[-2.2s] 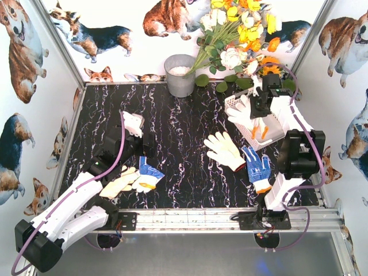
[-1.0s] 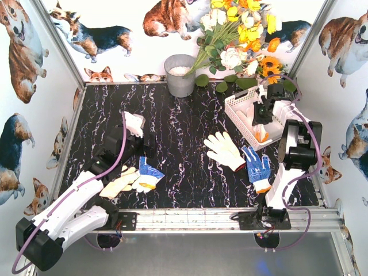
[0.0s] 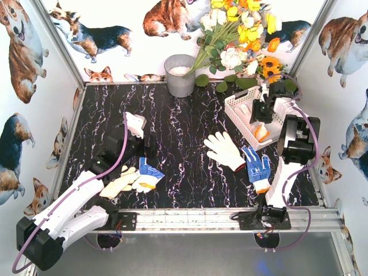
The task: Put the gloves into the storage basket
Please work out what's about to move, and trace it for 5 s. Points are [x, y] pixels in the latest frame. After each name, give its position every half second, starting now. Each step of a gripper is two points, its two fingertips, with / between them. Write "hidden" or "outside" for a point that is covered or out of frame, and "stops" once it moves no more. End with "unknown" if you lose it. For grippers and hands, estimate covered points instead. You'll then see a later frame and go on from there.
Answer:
cream knit glove with red cuff: [225, 151] [225, 151] [225, 151] [225, 151] [225, 151] [225, 151] [225, 151] [225, 151] [224, 152] [217, 153] [210, 155]
robot's left gripper: [140, 138]/[159, 143] [141, 138]/[160, 144] [141, 138]/[160, 144] [141, 138]/[160, 144] [142, 139]/[161, 145] [140, 139]/[159, 144] [119, 135]/[141, 134] [110, 131]/[132, 131] stops
robot's right gripper: [251, 122]/[257, 123] [259, 127]/[264, 129] [261, 131]/[263, 132] [262, 127]/[264, 127] [262, 124]/[268, 125] [261, 109]/[269, 109] [237, 134]/[245, 134] [235, 168]/[241, 171] [232, 165]/[237, 169] [239, 165]/[243, 169] [235, 164]/[235, 164]

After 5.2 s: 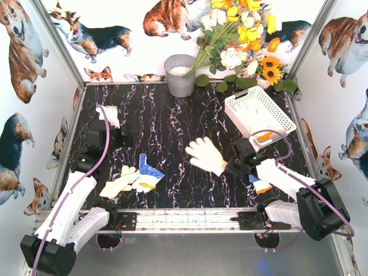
cream knit glove with red cuff: [207, 156] [190, 167] [189, 169] [190, 176] [187, 180] [186, 179] [186, 179] [203, 160] [211, 151] [203, 161] [201, 166]
robot's left gripper: [110, 132]/[132, 132] [116, 133]/[137, 134] [138, 145]/[155, 148] [170, 148]/[180, 158] [193, 168]/[194, 172] [193, 172]/[193, 172] [192, 172]/[192, 172] [170, 146]/[180, 156] [134, 133]/[152, 136] [133, 135]/[151, 138] [156, 157]/[170, 158]
robot's right gripper: [226, 170]/[226, 170] [207, 181]/[207, 181] [207, 168]/[207, 168] [199, 164]/[199, 164] [194, 168]/[194, 168] [190, 173]/[194, 167] [191, 169]/[191, 169] [204, 152]/[204, 152] [208, 134]/[208, 134] [194, 173]/[194, 172] [199, 170]/[206, 167]

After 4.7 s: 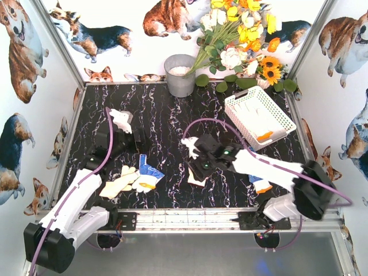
robot's left gripper: [136, 138]/[153, 140] [171, 165]/[181, 165] [195, 170]/[199, 171] [200, 177]/[202, 178] [196, 181]/[199, 181] [193, 182]/[196, 183] [185, 164]/[200, 168] [127, 146]/[145, 139] [116, 171]/[130, 159] [115, 187]/[125, 173] [120, 180]/[121, 178]
robot's right gripper: [194, 178]/[200, 173] [208, 173]/[214, 174] [209, 168]/[212, 169] [207, 169]/[209, 169] [202, 167]/[204, 168] [207, 171]/[209, 172] [209, 161]/[219, 162] [223, 157]/[241, 156] [225, 161]/[242, 163] [225, 164]/[242, 166] [226, 165]/[242, 167]

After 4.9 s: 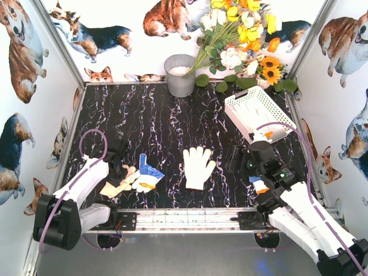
cream knit glove with red cuff: [120, 182] [120, 172] [143, 145] [185, 153] [196, 163] [202, 167] [205, 165] [201, 179] [198, 179] [195, 173] [192, 161]
robot's left gripper: [120, 183]/[123, 179] [117, 166]/[117, 166] [137, 135]/[137, 135] [186, 148]/[186, 148] [201, 159]/[201, 159] [203, 163]/[204, 163] [180, 145]/[196, 154] [191, 153]/[199, 167] [199, 164]/[199, 167] [197, 161]/[197, 161] [197, 152]/[197, 152]
robot's right gripper: [226, 165]/[242, 167] [227, 165]/[243, 168] [224, 165]/[238, 169] [212, 155]/[222, 161] [206, 147]/[213, 154] [206, 155]/[206, 155] [208, 157]/[208, 157] [203, 173]/[203, 173] [203, 172]/[203, 172] [202, 172]/[206, 167] [200, 161]/[208, 156]

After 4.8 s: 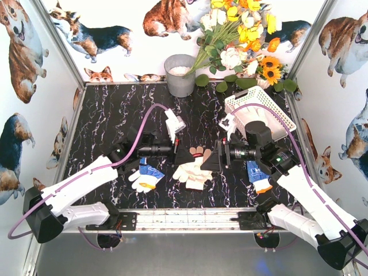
cream knit glove with red cuff: [193, 168] [191, 154] [193, 135] [196, 136] [200, 136] [204, 130] [201, 121] [199, 134] [198, 130] [199, 122] [198, 131]
robot's left gripper: [196, 158]/[196, 158] [199, 141]/[199, 141] [197, 124]/[197, 124] [198, 122]/[198, 122] [194, 118]/[195, 119] [195, 116]/[195, 116] [194, 106]/[194, 106] [193, 125]/[193, 125] [193, 120]/[193, 120] [195, 101]/[195, 101] [193, 125]/[193, 125]
robot's right gripper: [200, 167]/[207, 162] [196, 152]/[206, 148] [197, 133]/[206, 129] [199, 123]/[199, 123] [200, 123]/[200, 123] [202, 118]/[202, 118] [203, 111]/[203, 111] [203, 131]/[203, 131] [206, 128]/[206, 128] [207, 108]/[207, 108] [204, 131]/[204, 131]

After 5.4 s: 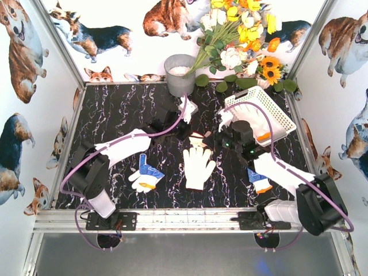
cream knit glove with red cuff: [199, 140] [199, 151] [198, 157] [199, 162] [199, 163] [199, 164] [197, 164] [195, 161] stops
robot's left gripper: [193, 131]/[193, 131] [193, 146]/[193, 146] [192, 159]/[192, 159] [189, 173]/[190, 174] [183, 167]/[193, 173] [181, 173]/[191, 174] [183, 178]/[189, 179] [185, 180]/[185, 180] [183, 179]/[186, 180] [184, 175]/[189, 176] [188, 171]/[188, 171]
robot's right gripper: [203, 139]/[203, 139] [203, 154]/[203, 154] [202, 162]/[202, 162] [207, 168]/[215, 168] [213, 165]/[220, 169] [212, 162]/[218, 165] [206, 158]/[213, 161] [205, 154]/[207, 155] [205, 154]/[206, 154] [205, 154]/[205, 154] [204, 150]/[204, 151]

